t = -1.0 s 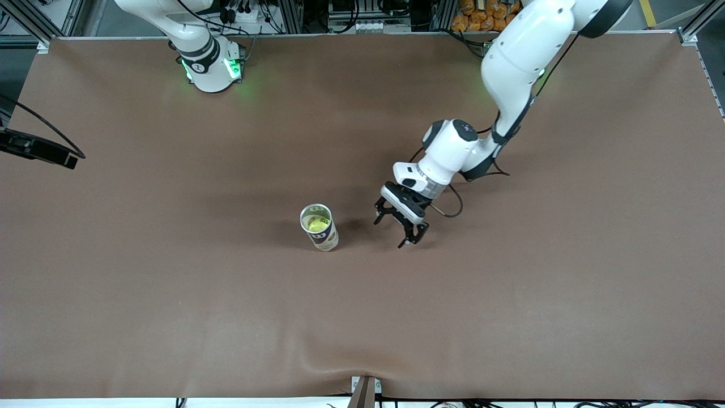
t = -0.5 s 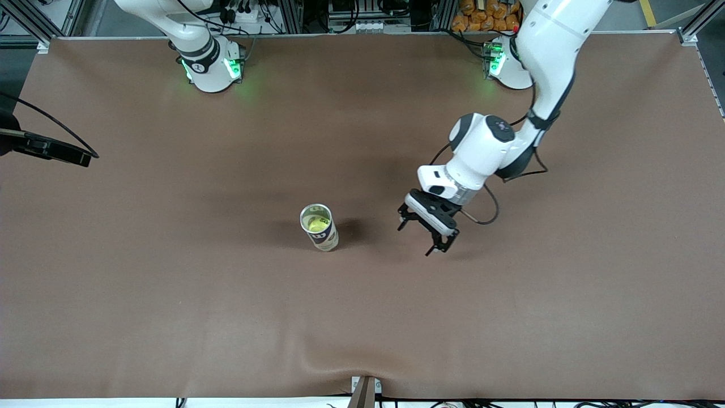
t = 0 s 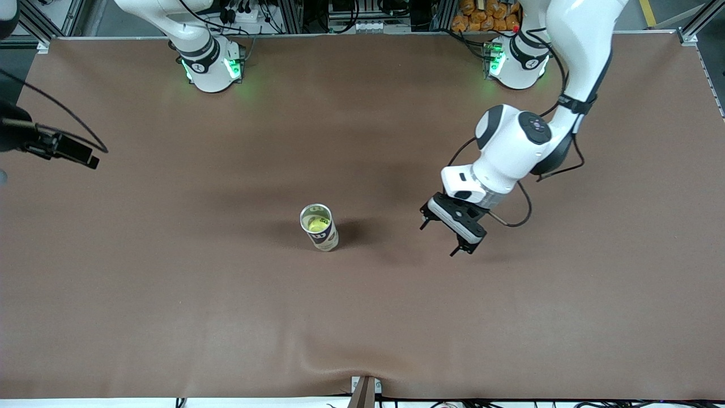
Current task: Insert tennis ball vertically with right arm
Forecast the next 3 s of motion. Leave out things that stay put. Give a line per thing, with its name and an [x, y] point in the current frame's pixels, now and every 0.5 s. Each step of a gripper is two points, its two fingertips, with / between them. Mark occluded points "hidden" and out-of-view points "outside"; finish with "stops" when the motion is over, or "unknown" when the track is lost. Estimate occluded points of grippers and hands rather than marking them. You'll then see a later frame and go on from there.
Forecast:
robot's left gripper: [422, 230]/[451, 254] [437, 230]/[467, 255] [458, 230]/[490, 255] [496, 215]/[530, 239] [535, 183]/[573, 206] [568, 154]/[612, 169] [577, 134]/[626, 139]
robot's right gripper: [54, 156]/[95, 164] [40, 152]/[83, 161] [41, 150]/[87, 155] [35, 152]/[84, 151] [35, 152]/[83, 151] [26, 140]/[75, 140] [26, 137]/[76, 137]

